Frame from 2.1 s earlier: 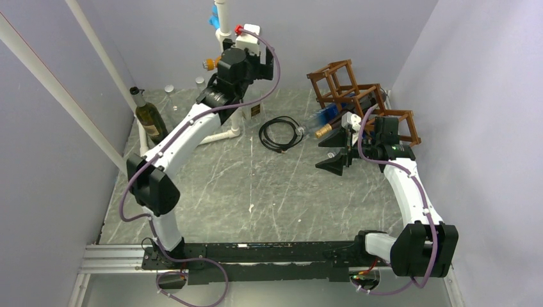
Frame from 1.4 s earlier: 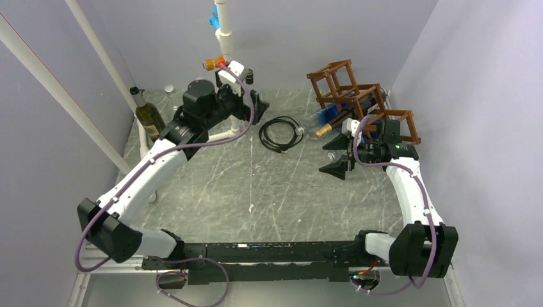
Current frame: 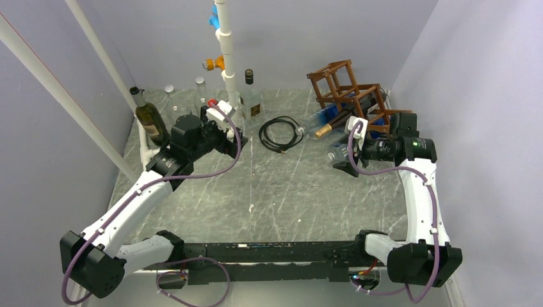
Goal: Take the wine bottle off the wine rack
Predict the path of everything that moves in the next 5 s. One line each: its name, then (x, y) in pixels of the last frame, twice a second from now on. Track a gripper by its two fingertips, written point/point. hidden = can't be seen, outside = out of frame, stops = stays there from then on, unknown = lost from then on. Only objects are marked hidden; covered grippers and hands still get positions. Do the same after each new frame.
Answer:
robot's right gripper: (333, 165)/(339, 142) (337, 164)/(341, 139) (341, 161)/(343, 135) (347, 158)/(345, 132) (348, 152)/(343, 127) (343, 146)/(336, 123) (339, 150)/(331, 128) (335, 148)/(328, 127) (333, 140)/(327, 121) (338, 133)/(333, 116) (338, 129)/(333, 112)

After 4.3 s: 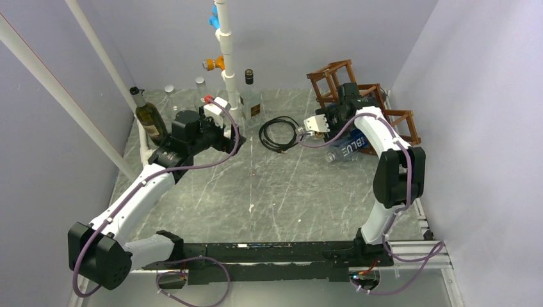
dark wine bottle with gold foil neck: (350, 114) (350, 114) (350, 114) (349, 114) (342, 117) (330, 122) stops
robot's left gripper: (225, 126)/(245, 138) (225, 127)/(245, 139) (226, 128)/(246, 140) (226, 130)/(246, 141) (227, 130)/(246, 142) (228, 131)/(247, 142) (230, 132)/(249, 144) (253, 140)/(265, 147) (275, 148)/(282, 145) (291, 144)/(298, 139) (297, 143)/(302, 139)
robot's right gripper: (335, 135)/(330, 118) (338, 130)/(333, 113) (339, 129)/(335, 115) (338, 128)/(333, 116) (330, 131)/(325, 119) (319, 137)/(314, 124) (316, 137)/(311, 125) stops

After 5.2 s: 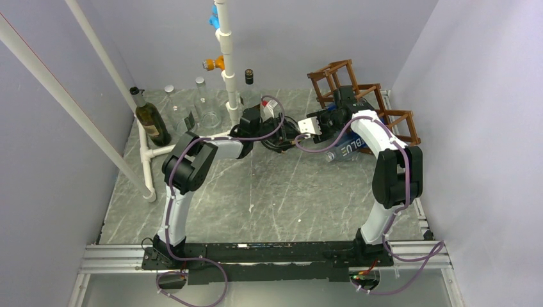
dark wine bottle with gold foil neck: (327, 123) (327, 123) (327, 123) (328, 123) (329, 123) (330, 122) (330, 122) (329, 122) (326, 123) (321, 125) (316, 128)
robot's left gripper: (299, 141)/(304, 138) (302, 140)/(304, 139) (302, 142)/(304, 140) (302, 143)/(304, 141) (302, 142)/(304, 141) (302, 142)/(304, 141) (302, 142)/(304, 141) (301, 143)/(303, 142) (299, 143)/(301, 142) (292, 145)/(295, 143) (288, 147)/(290, 146)
robot's right gripper: (315, 136)/(311, 123) (315, 136)/(311, 123) (316, 138)/(312, 124) (322, 141)/(317, 120) (339, 131)/(335, 110) (339, 130)/(334, 109) (339, 129)/(333, 110) (337, 130)/(331, 111) (334, 131)/(329, 111) (329, 133)/(323, 114) (325, 135)/(319, 116)

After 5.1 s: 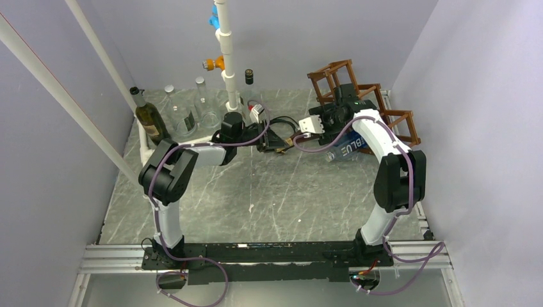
dark wine bottle with gold foil neck: (315, 129) (309, 136) (302, 144) (295, 151) (289, 159) (286, 166) (283, 173) (277, 176) (275, 176) (274, 177) (279, 178)
robot's left gripper: (288, 148)/(289, 146) (284, 150)/(286, 148) (277, 152)/(279, 151) (268, 160)/(270, 158) (258, 171)/(261, 169) (251, 177)/(255, 176) (247, 167)/(251, 167) (249, 169)/(260, 170) (249, 163)/(261, 169) (246, 155)/(258, 173) (255, 152)/(264, 178)
robot's right gripper: (325, 136)/(319, 116) (322, 141)/(316, 121) (316, 143)/(310, 124) (307, 150)/(300, 130) (298, 167)/(292, 147) (289, 187)/(286, 167) (280, 185)/(279, 165) (271, 191)/(270, 171) (271, 192)/(269, 172) (273, 192)/(272, 173) (276, 194)/(275, 174)

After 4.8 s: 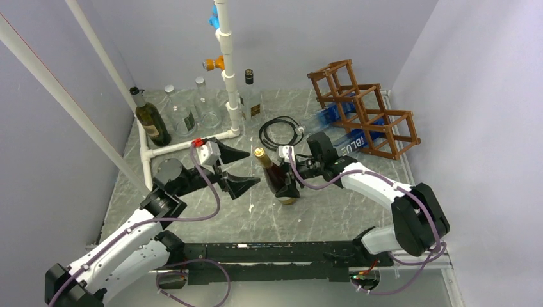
dark wine bottle with gold foil neck: (277, 178) (283, 179) (285, 179) (286, 180) (285, 180) (274, 174) (257, 165) (241, 157) (232, 153) (222, 150) (210, 147)
robot's left gripper: (250, 154)/(260, 178) (267, 153)/(276, 180) (274, 153)/(283, 174) (277, 154)/(285, 171) (282, 161)/(284, 167) (274, 162)/(277, 169) (254, 143)/(259, 148) (237, 131)/(243, 135) (225, 127)/(231, 130) (212, 123)/(218, 125) (197, 120)/(204, 121)
robot's right gripper: (275, 194)/(274, 175) (280, 194)/(278, 174) (280, 195)/(277, 175) (281, 195)/(278, 175) (282, 194)/(280, 174) (285, 187)/(280, 160) (290, 186)/(285, 159) stops

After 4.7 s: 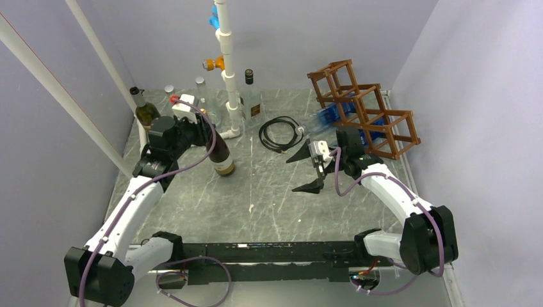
dark wine bottle with gold foil neck: (217, 148) (206, 146) (194, 145) (182, 144) (176, 145) (173, 146) stops
robot's left gripper: (207, 122)/(213, 124) (192, 120)/(199, 120) (177, 119)/(184, 119) (165, 119)/(173, 119) (160, 121)/(168, 120) (158, 121)/(166, 120) (155, 121)/(165, 119) (128, 93)/(156, 90) (137, 94)/(167, 92) (165, 103)/(190, 107) (207, 114)/(228, 127)
robot's right gripper: (292, 189)/(286, 162) (292, 190)/(286, 163) (292, 190)/(286, 163) (293, 191)/(287, 164) (293, 190)/(287, 163) (293, 190)/(287, 162) (293, 189)/(287, 162) (293, 190)/(287, 162) (294, 189)/(288, 162) (300, 184)/(296, 157) (315, 175)/(316, 147)

